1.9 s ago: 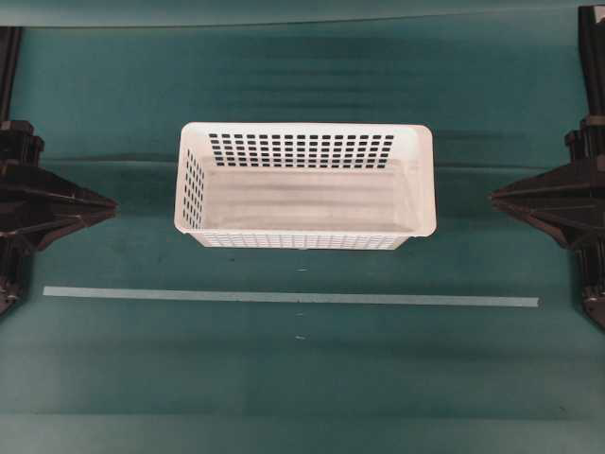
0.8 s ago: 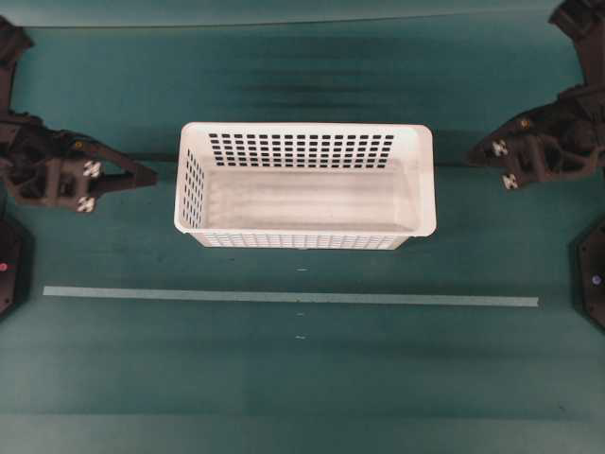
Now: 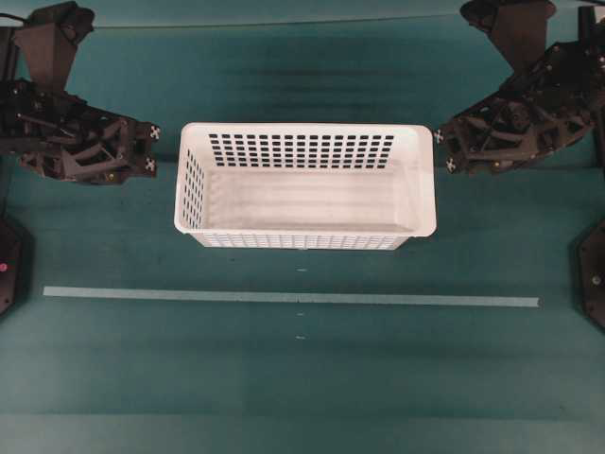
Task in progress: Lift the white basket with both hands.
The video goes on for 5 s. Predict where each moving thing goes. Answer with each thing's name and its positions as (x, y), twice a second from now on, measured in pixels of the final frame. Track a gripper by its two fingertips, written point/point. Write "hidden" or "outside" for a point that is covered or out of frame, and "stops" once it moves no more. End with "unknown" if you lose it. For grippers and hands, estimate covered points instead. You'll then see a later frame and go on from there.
white perforated basket: (304, 185) (304, 185) (304, 185) (304, 185) (304, 185) (304, 185) (306, 185) (304, 181) (306, 196) (306, 218) (306, 244)
robot's left gripper: (162, 164)/(165, 163) (144, 166)/(190, 165) (156, 176)/(210, 171) (180, 189)/(234, 185) (183, 193)/(237, 190) (197, 192)/(229, 190) (212, 191)/(217, 191) (205, 187)/(210, 187) (207, 200)/(212, 200) (209, 217)/(213, 218) (208, 246)/(212, 247)
robot's right gripper: (463, 164)/(466, 164) (432, 169)/(483, 160) (396, 171)/(453, 167) (381, 186)/(435, 186) (377, 187)/(430, 188) (390, 190)/(419, 190) (399, 188)/(410, 189) (399, 185)/(411, 185) (400, 196)/(412, 196) (402, 230)/(414, 230) (404, 261)/(416, 260)

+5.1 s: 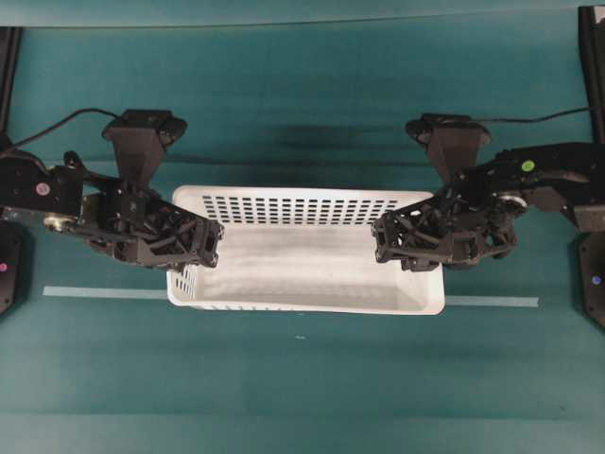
white perforated basket: (306, 250) (306, 268) (306, 278) (305, 281) (303, 282) (301, 284) (300, 285) (298, 289) (303, 284) stops
robot's left gripper: (207, 252)/(212, 253) (205, 271)/(210, 271) (204, 277)/(209, 278) (201, 281)/(205, 282) (197, 285)/(202, 286) (195, 283)/(200, 284) (197, 282)/(202, 283) (202, 277)/(204, 278) (179, 270)/(232, 282) (172, 264)/(223, 274) (139, 231)/(175, 244)
robot's right gripper: (404, 266)/(415, 265) (404, 288)/(416, 287) (404, 295)/(417, 294) (403, 295)/(415, 293) (400, 296)/(412, 295) (397, 294)/(408, 293) (395, 294)/(410, 293) (379, 286)/(428, 282) (380, 264)/(428, 257) (398, 253)/(447, 246) (411, 223)/(446, 212)

